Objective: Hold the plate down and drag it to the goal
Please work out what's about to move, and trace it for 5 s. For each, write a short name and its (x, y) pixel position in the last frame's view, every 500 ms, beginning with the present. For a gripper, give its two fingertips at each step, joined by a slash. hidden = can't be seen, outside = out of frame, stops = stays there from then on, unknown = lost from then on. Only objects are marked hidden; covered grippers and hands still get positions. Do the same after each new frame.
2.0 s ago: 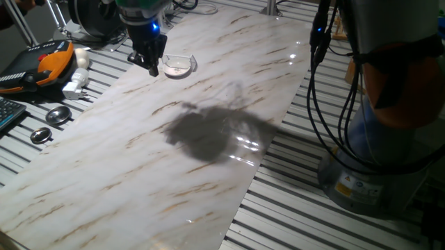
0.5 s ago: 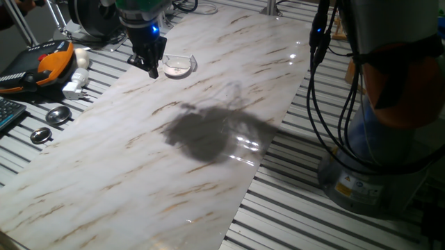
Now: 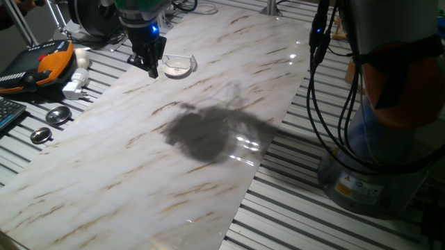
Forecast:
gripper: (153, 75)/(153, 75) (153, 73)/(153, 73) (150, 71)/(150, 71) (150, 71)/(150, 71) (150, 70)/(150, 70) (150, 70)/(150, 70) (149, 70)/(149, 70) stops

